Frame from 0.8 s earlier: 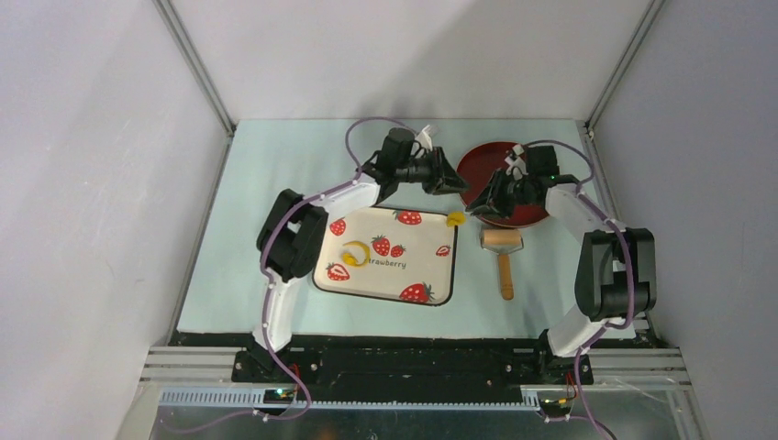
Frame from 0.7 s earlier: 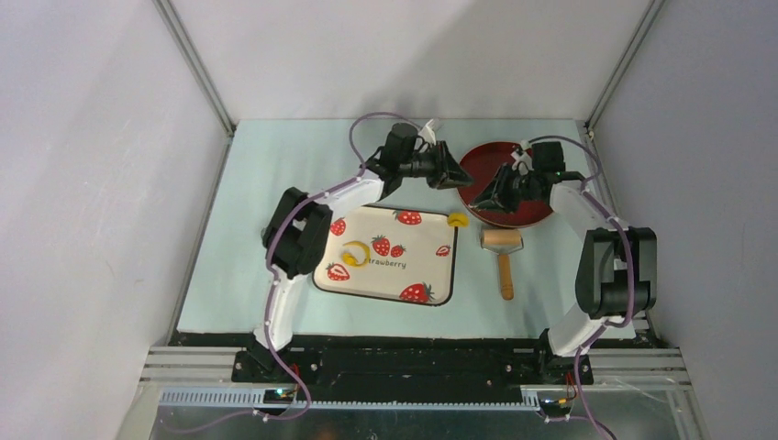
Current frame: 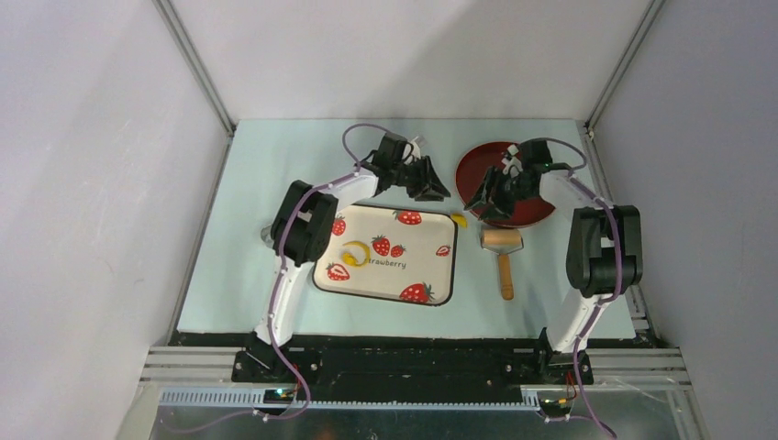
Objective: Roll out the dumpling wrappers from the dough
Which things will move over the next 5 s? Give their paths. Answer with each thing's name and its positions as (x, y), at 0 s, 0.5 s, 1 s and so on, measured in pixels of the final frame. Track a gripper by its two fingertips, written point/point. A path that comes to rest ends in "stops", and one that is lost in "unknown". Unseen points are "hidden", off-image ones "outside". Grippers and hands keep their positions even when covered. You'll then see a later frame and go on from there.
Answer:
flat yellow dough wrapper: (458, 220) (459, 220) (460, 220) (461, 220) (462, 220) (464, 217) (474, 194) (488, 183) (495, 177) stops
robot's left gripper: (445, 198)/(451, 195) (429, 203)/(435, 201) (419, 210)/(426, 208) (411, 208)/(421, 205) (409, 213)/(418, 210) (404, 221)/(414, 217) (403, 224)/(412, 221) (400, 231)/(409, 227) (400, 233)/(409, 230) (400, 232)/(410, 229) (387, 223)/(404, 217)
robot's right gripper: (466, 209)/(479, 217) (457, 223)/(476, 228) (455, 219)/(472, 222) (455, 219)/(466, 221) (456, 218)/(463, 219) (458, 216)/(462, 216) (468, 192)/(472, 193) (496, 169)/(509, 174) (498, 190)/(518, 196) (499, 185)/(521, 193) (500, 174)/(527, 186)

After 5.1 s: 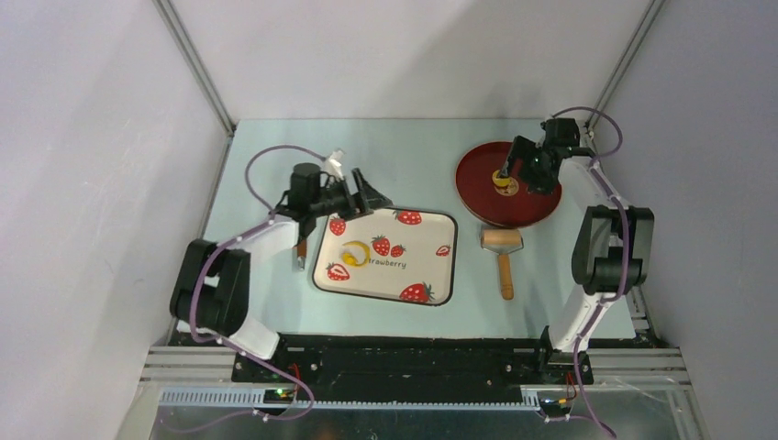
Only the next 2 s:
robot's left gripper: (374, 210)/(391, 202) (292, 191)/(313, 182) (259, 211)/(291, 205) (254, 230)/(287, 222) (249, 230)/(282, 220)
robot's right gripper: (500, 176)/(527, 189) (509, 195)/(538, 207) (520, 225)/(552, 236) (517, 237)/(549, 244) (518, 227)/(549, 233)

